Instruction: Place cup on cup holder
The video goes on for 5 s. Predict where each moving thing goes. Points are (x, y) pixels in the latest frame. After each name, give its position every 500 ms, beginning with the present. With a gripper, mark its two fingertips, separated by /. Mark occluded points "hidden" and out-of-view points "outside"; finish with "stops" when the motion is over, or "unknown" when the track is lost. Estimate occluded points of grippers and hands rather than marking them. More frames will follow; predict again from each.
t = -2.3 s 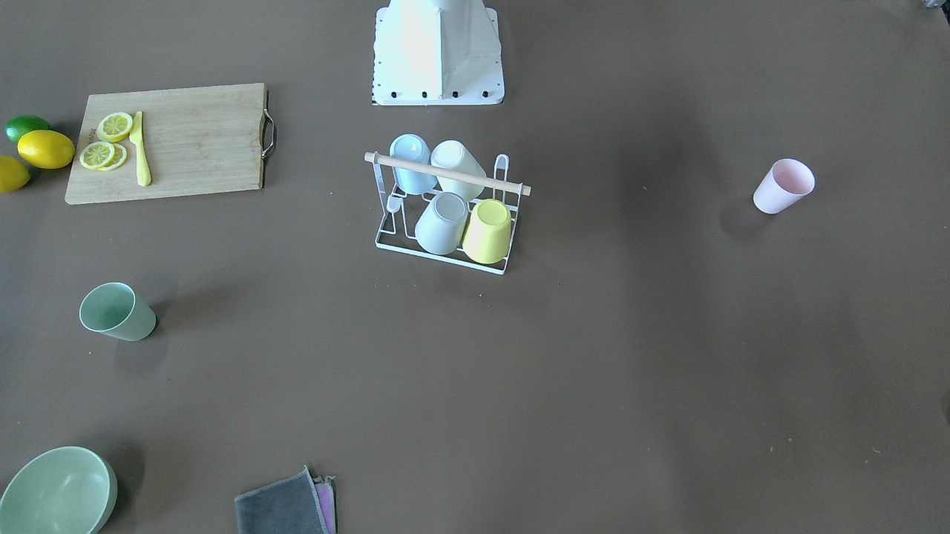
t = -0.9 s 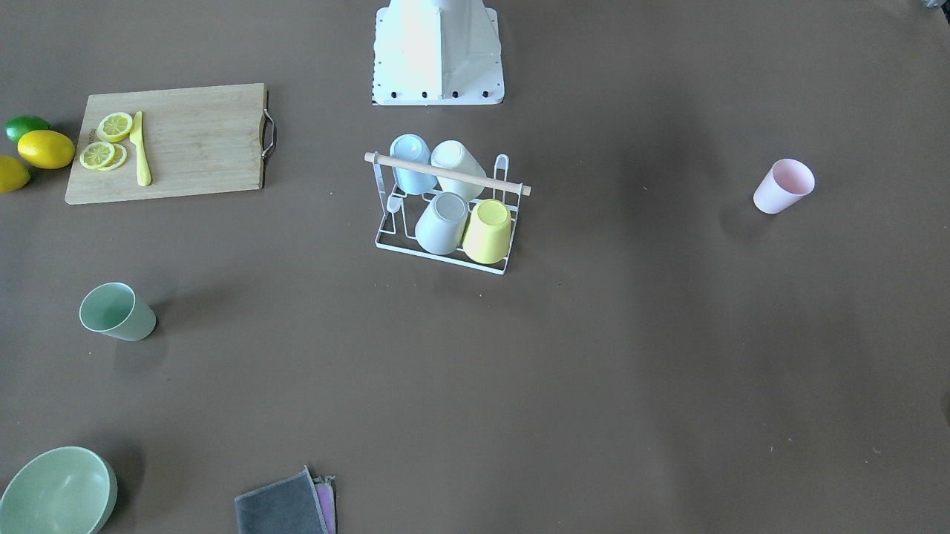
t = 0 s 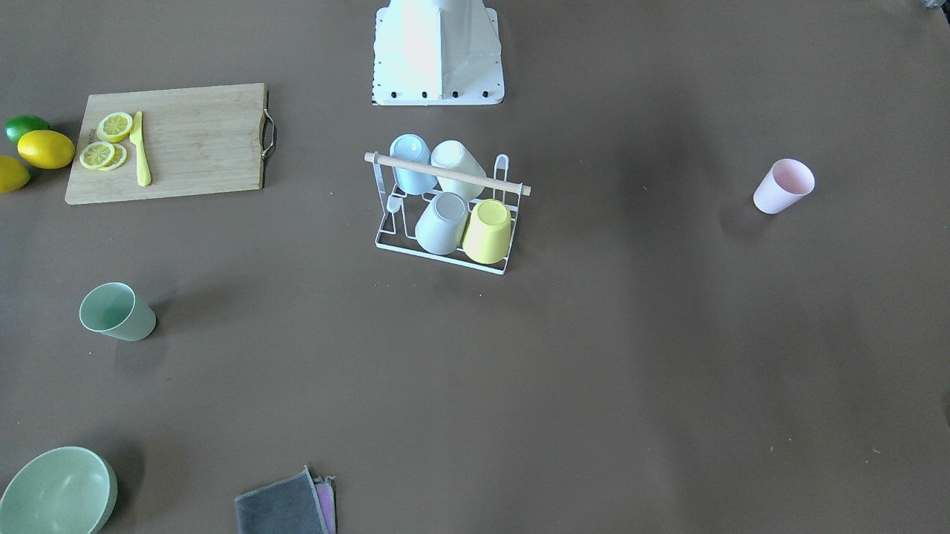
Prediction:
robot's left gripper: outside outside outside outside outside outside outside outside outside/(939, 163) (928, 201)/(870, 182) (889, 203)/(833, 183)

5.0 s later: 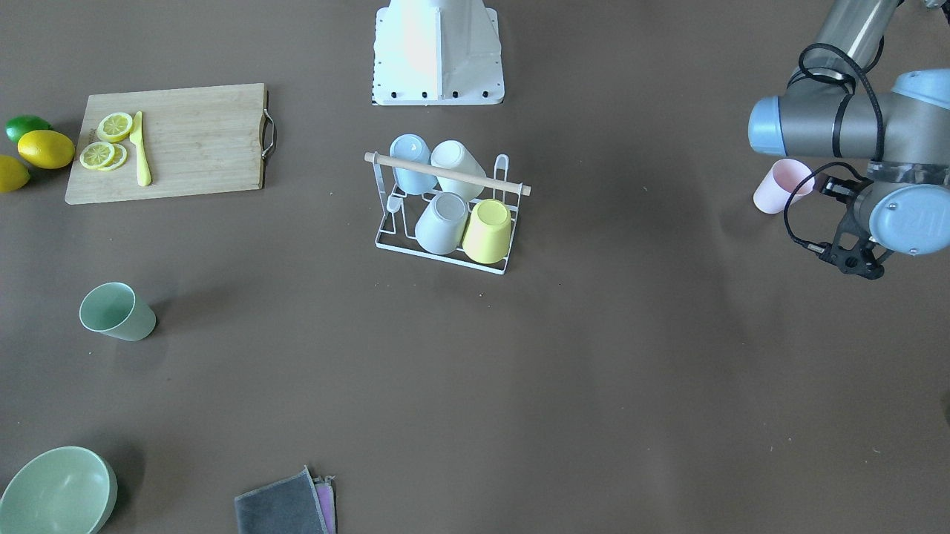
robot's left gripper: (889, 203)/(833, 183) (869, 212)/(814, 191) (838, 209)/(786, 191) (803, 207)/(754, 189) (801, 205)/(755, 184) (794, 197)/(749, 175) (803, 196)/(760, 172) (806, 195)/(764, 170) (808, 191)/(770, 168) (828, 176)/(796, 157) (802, 160)/(772, 139)
robot's right gripper: outside (18, 249)/outside (92, 260)/(25, 282) (144, 324)/(81, 345) (167, 343)/(106, 371) (181, 356)/(126, 397) (184, 335)/(132, 376) (164, 314)/(116, 357) (173, 303)/(129, 346) (158, 302)/(117, 347) (147, 296)/(108, 342)

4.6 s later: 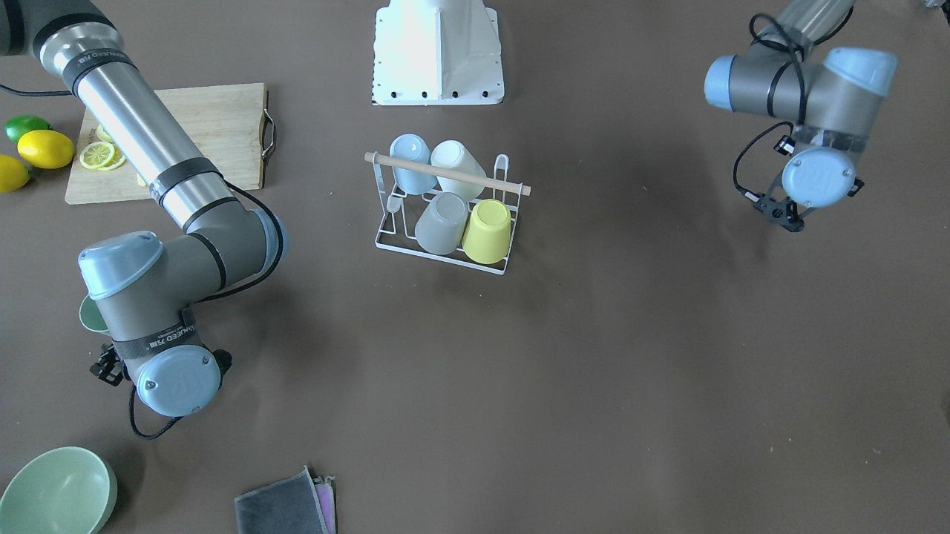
pink cup: hidden (753, 159) (721, 149) (671, 133) (622, 118) (585, 117) (549, 116) (520, 118) (514, 129) (508, 140) (505, 150)
mint green cup: (117, 311) (117, 311) hidden hidden hidden hidden hidden (174, 269) (234, 230) (294, 192) (333, 175)
robot's left gripper: (831, 170)/(800, 150) (791, 161)/(762, 138) (726, 167)/(699, 139) (690, 162)/(662, 132) (637, 136)/(607, 108) (599, 115)/(567, 90) (558, 109)/(526, 86) (536, 134)/(504, 112) (528, 150)/(495, 128) (522, 156)/(489, 133) (520, 163)/(488, 140)
robot's right gripper: (154, 301)/(113, 346) (147, 295)/(109, 340) (144, 293)/(108, 336) (111, 302)/(81, 337) (85, 282)/(52, 322) (105, 259)/(69, 303) (146, 256)/(106, 297) (206, 260)/(165, 299) (257, 234)/(220, 277) (333, 183)/(301, 227) (378, 147)/(354, 194)

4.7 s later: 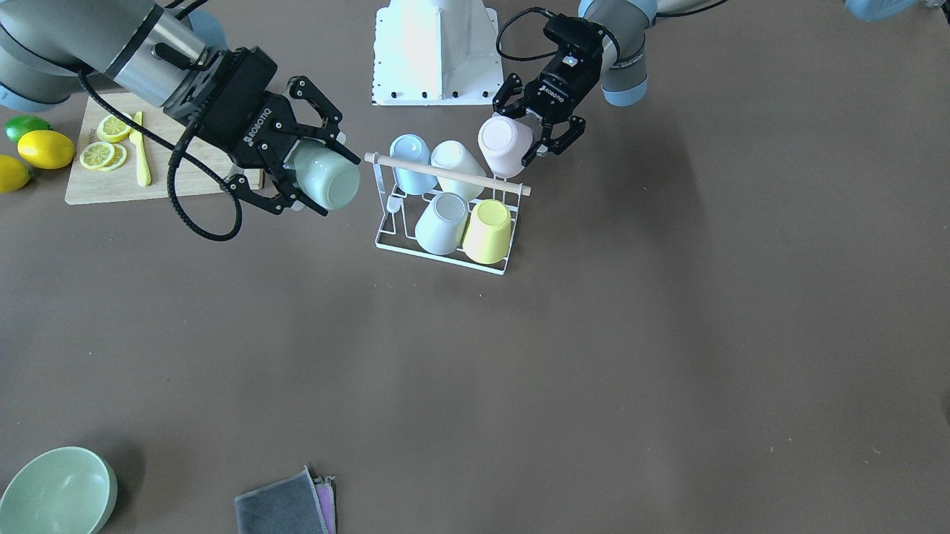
pink cup: (505, 145) (505, 155) (506, 163) stops
mint green cup: (322, 174) (342, 177) (362, 180) (379, 186) (395, 192) (409, 197) (405, 197) (402, 196) (398, 203) (395, 218) (395, 218)
robot's left gripper: (521, 159)/(489, 137) (519, 163)/(488, 140) (531, 170)/(489, 141) (543, 171)/(498, 140) (604, 186)/(563, 151) (749, 230)/(700, 207) (924, 201)/(872, 201) outside outside outside outside
robot's right gripper: (359, 166)/(330, 211) (379, 146)/(358, 193) (398, 170)/(379, 214) (433, 167)/(413, 209) (434, 183)/(413, 223) (441, 192)/(421, 231) (438, 194)/(418, 233) (432, 191)/(413, 230) (427, 181)/(406, 226) (423, 170)/(396, 226) (393, 202)/(357, 264)

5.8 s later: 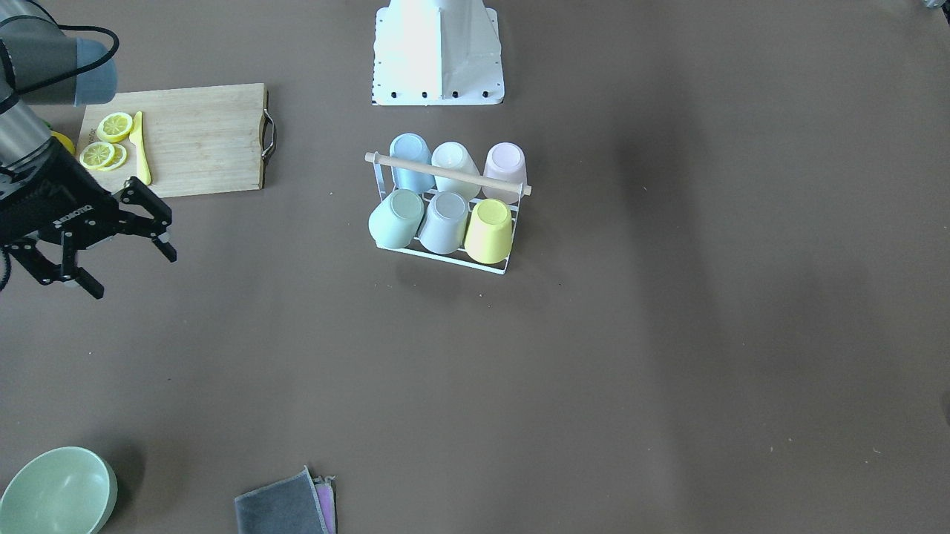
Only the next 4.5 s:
robot's right gripper: (174, 261)/(106, 294) (38, 259)/outside outside outside outside stops

